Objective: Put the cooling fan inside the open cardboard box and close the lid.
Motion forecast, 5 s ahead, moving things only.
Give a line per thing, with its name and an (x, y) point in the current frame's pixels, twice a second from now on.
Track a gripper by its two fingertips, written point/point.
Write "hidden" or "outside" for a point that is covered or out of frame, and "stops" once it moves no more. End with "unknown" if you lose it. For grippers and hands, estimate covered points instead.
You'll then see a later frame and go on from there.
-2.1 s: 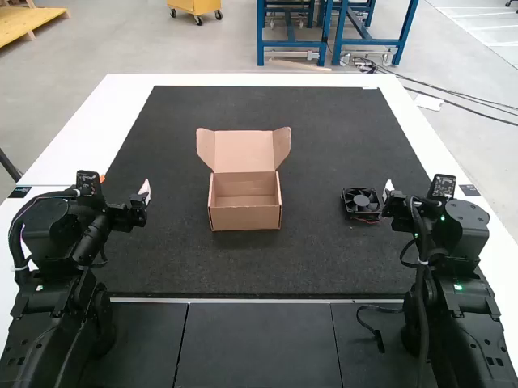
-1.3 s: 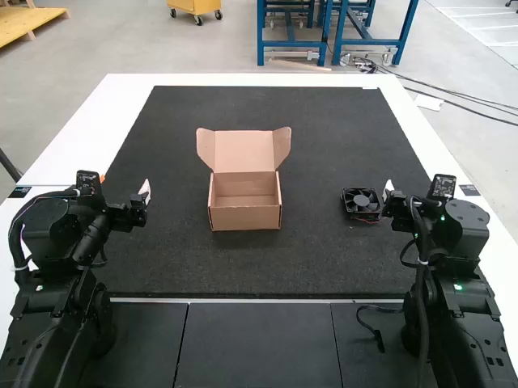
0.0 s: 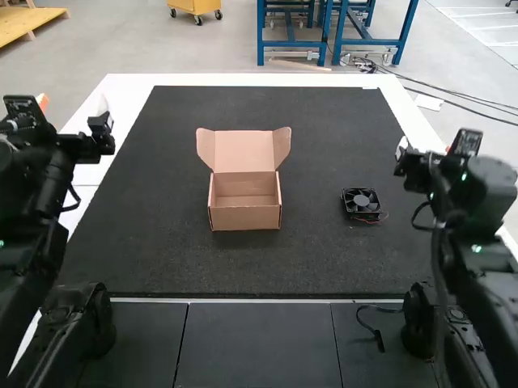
left gripper: (103, 95)/(45, 95) (134, 103)/(83, 100) (166, 112)/(120, 106) (197, 120)/(157, 112) (204, 141)/(164, 130) (218, 142)/(179, 132) (220, 143)/(181, 133) (219, 145)/(181, 135) (218, 146)/(180, 137) (216, 144)/(178, 135) (215, 142)/(177, 133)
right gripper: (403, 137)/(449, 146) (395, 143)/(440, 153) (387, 150)/(430, 159) (379, 156)/(421, 165) (374, 169)/(415, 178) (374, 179)/(414, 183) (376, 184)/(414, 187) (378, 189)/(414, 191) (380, 193)/(414, 196) (376, 193)/(410, 197) (375, 196)/(409, 200)

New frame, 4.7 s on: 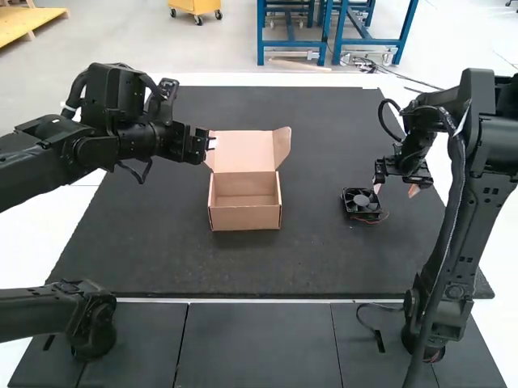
black cooling fan: (361, 203) (361, 203) (361, 203) (361, 203) (362, 203) (365, 194) (371, 177) (372, 170) (354, 176) (325, 184) (295, 191)
left gripper: (215, 142)/(177, 133) (215, 142)/(177, 133) (215, 142)/(177, 133) (214, 143)/(175, 133) (212, 143)/(173, 133) (212, 145)/(173, 136) (209, 151)/(170, 140) (202, 158)/(161, 147) (196, 162)/(152, 150) (192, 165)/(148, 153) (190, 169)/(147, 157)
right gripper: (376, 193)/(410, 197) (375, 197)/(408, 202) (373, 201)/(407, 207) (374, 202)/(395, 207) (375, 202)/(380, 205) (379, 194)/(384, 198) (387, 177)/(393, 181) (389, 171)/(395, 175) (372, 176)/(379, 180) (344, 184)/(351, 188) (313, 191)/(321, 195)

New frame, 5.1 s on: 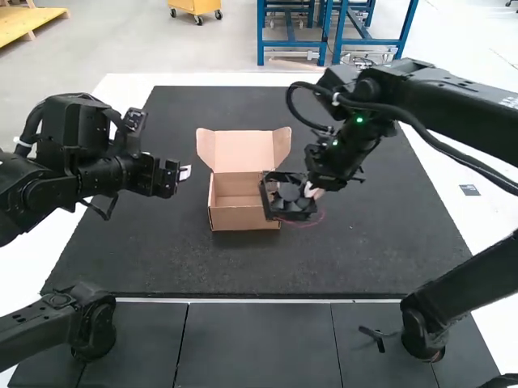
black cooling fan: (288, 196) (256, 194) (241, 195) (234, 190) (237, 188) (239, 186) (241, 183) (244, 188) (246, 192) (247, 196) (248, 200)
right gripper: (306, 195)/(313, 199) (275, 191)/(281, 195) (259, 193)/(265, 196) (251, 188)/(257, 192) (253, 186)/(259, 190) (255, 183)/(260, 187) (255, 181)/(261, 185) (258, 185)/(263, 189) (260, 180)/(267, 185) (260, 162)/(274, 167) (260, 143)/(281, 150)

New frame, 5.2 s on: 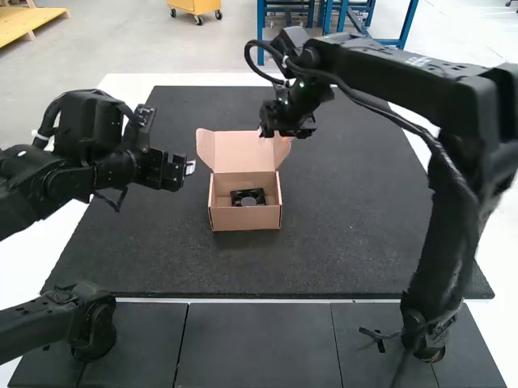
left gripper: (195, 166)/(155, 154) (193, 160)/(166, 152) (191, 154)/(176, 150) (189, 149)/(185, 148) (189, 147)/(185, 146) (189, 147)/(185, 146) (189, 148)/(185, 147) (189, 148)/(186, 147) (197, 144)/(193, 143) (203, 150)/(201, 149) (203, 150)/(201, 149)
right gripper: (260, 136)/(284, 143) (266, 138)/(283, 144) (273, 141)/(282, 144) (278, 142)/(282, 144) (278, 138)/(281, 139) (277, 136)/(281, 138) (277, 135)/(280, 137) (274, 135)/(277, 137) (272, 131)/(275, 133) (274, 135)/(278, 137) (276, 134)/(279, 136)

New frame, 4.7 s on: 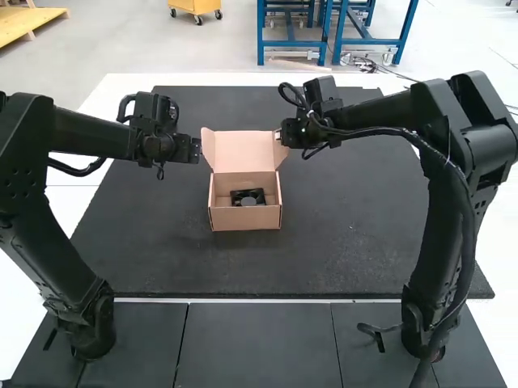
left gripper: (203, 150)/(201, 149) (203, 150)/(201, 149) (204, 150)/(202, 149) (212, 148)/(210, 147) (214, 148)/(211, 147) (213, 149)/(211, 148) (213, 151)/(210, 150) (212, 152)/(210, 151) (212, 156)/(209, 154) (211, 159)/(209, 158) (214, 164)/(212, 163)
right gripper: (275, 135)/(278, 137) (277, 134)/(280, 136) (279, 130)/(282, 132) (283, 131)/(286, 132) (284, 131)/(286, 133) (282, 132)/(284, 134) (276, 135)/(279, 137) (270, 140)/(273, 142) (268, 153)/(271, 155) (269, 168)/(272, 171) (273, 174)/(276, 176)

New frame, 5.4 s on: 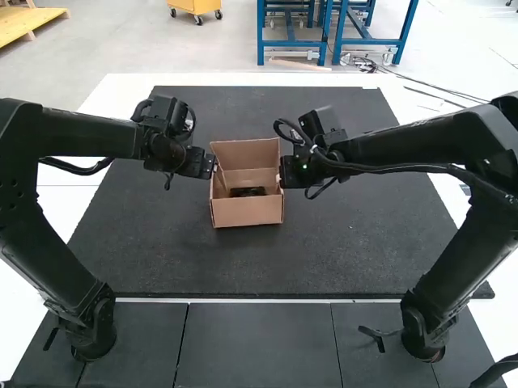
brown cardboard box: (247, 183) (244, 186) (243, 188) (243, 188) (243, 189) (243, 192) (243, 197) stops
left gripper: (217, 168)/(215, 167) (208, 175)/(205, 173) (203, 166)/(201, 164) (201, 146)/(199, 144) (208, 143)/(206, 141) (220, 151)/(218, 149) (223, 170)/(221, 169) (222, 185)/(219, 184) (219, 188)/(217, 186) (199, 160)/(182, 157) (175, 125)/(139, 120)
right gripper: (276, 178)/(279, 179) (270, 186)/(273, 189) (274, 181)/(277, 184) (285, 167)/(288, 170) (292, 165)/(295, 167) (297, 171)/(301, 173) (298, 174)/(302, 176) (296, 177)/(299, 179) (295, 178)/(299, 181) (312, 168)/(315, 170) (332, 154)/(335, 157)

